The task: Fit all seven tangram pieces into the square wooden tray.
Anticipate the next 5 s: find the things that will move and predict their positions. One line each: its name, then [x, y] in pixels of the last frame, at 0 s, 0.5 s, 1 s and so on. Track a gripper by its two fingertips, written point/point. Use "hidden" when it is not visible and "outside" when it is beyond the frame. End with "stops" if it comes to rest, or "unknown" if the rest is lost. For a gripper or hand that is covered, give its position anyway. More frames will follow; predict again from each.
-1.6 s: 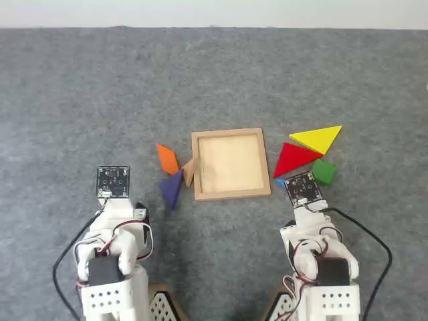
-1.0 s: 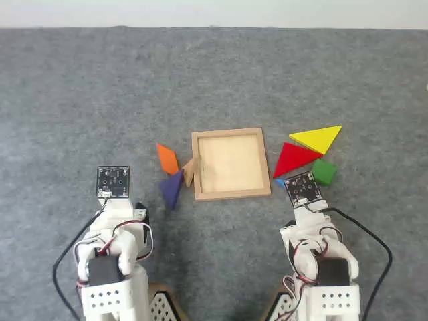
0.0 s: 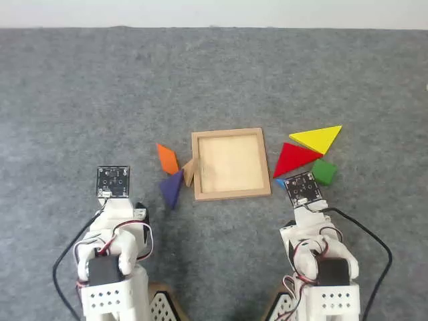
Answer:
right gripper: [298, 222]/[304, 221] [298, 222]/[304, 221] [298, 222]/[304, 221] [298, 222]/[304, 221] [295, 223]/[301, 221] [297, 221]/[302, 219] [316, 191]/[321, 190] [311, 136]/[316, 134] [297, 132]/[303, 129] [300, 143]/[308, 131] [317, 150]/[326, 129]

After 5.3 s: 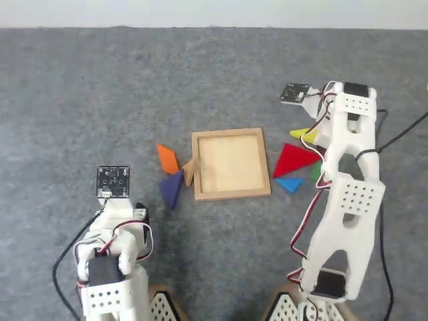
yellow large triangle: [318, 136] [318, 135] [316, 133] [309, 135] [286, 121] [234, 148] [211, 159] [218, 161] [221, 163] [217, 164] [213, 165]
right gripper: [322, 149]/[330, 127] [322, 148]/[330, 126] [317, 140]/[323, 129] [308, 137]/[316, 131] [283, 124]/[291, 120] [228, 149]/[236, 146] [205, 157]/[215, 155] [211, 159]/[226, 154] [221, 155]/[239, 149] [239, 143]/[256, 137] [256, 130]/[274, 125]

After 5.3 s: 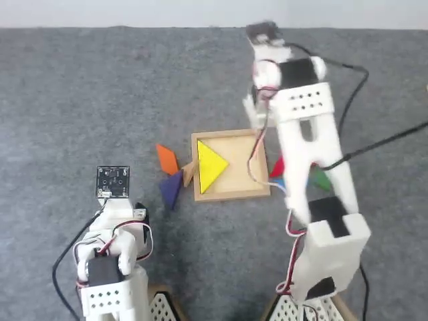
red large triangle: [293, 160] [293, 160] [293, 160] [292, 159] [291, 156] [290, 155] [290, 152] [292, 149] [300, 144] [300, 142] [300, 139]
right gripper: [267, 123]/[284, 118] [287, 149]/[302, 140] [293, 156]/[304, 144] [296, 164]/[298, 145] [295, 164]/[294, 142] [295, 163]/[291, 141] [295, 160]/[291, 139] [295, 156]/[292, 136] [294, 142]/[300, 124] [302, 145]/[311, 128] [299, 149]/[308, 130]

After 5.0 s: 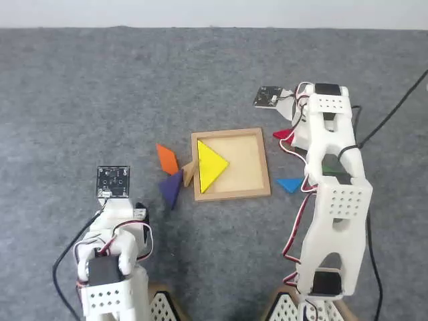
red large triangle: [300, 139] [300, 140] [296, 138] [291, 136] [290, 135] [290, 135] [290, 134] [294, 136] [299, 138] [301, 136] [303, 131]
right gripper: [299, 149]/[308, 130] [300, 150]/[308, 130] [298, 145]/[307, 127] [295, 140]/[305, 123] [291, 141]/[301, 123] [287, 143]/[297, 125] [285, 144]/[295, 126] [289, 139]/[298, 124] [294, 134]/[302, 122] [296, 143]/[307, 127] [298, 141]/[311, 123]

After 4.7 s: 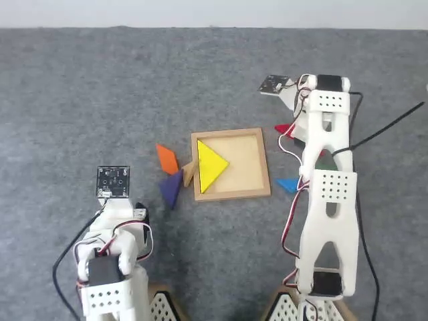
red large triangle: [303, 134] [304, 129] [296, 127] [291, 124] [287, 120] [288, 123] [304, 139] [321, 154] stops
right gripper: [299, 144]/[311, 126] [298, 138]/[311, 121] [299, 137]/[312, 120] [294, 133]/[307, 117] [288, 128]/[302, 114] [286, 128]/[300, 114] [302, 134]/[317, 121] [334, 139]/[349, 128] [342, 140]/[355, 129] [330, 146]/[338, 128] [329, 155]/[335, 136]

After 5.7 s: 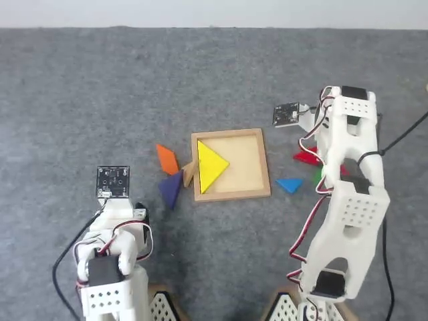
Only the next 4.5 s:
red large triangle: [322, 159] [328, 157] [334, 155] [350, 151] [363, 150] [366, 150] [366, 150] [366, 152] [373, 157] [373, 159]
right gripper: [329, 167]/[331, 148] [331, 165]/[336, 147] [333, 163]/[342, 146] [343, 158]/[357, 144] [353, 153]/[371, 147] [356, 146]/[375, 146] [354, 150]/[373, 150] [354, 151]/[374, 150] [360, 156]/[383, 156] [356, 159]/[383, 157]

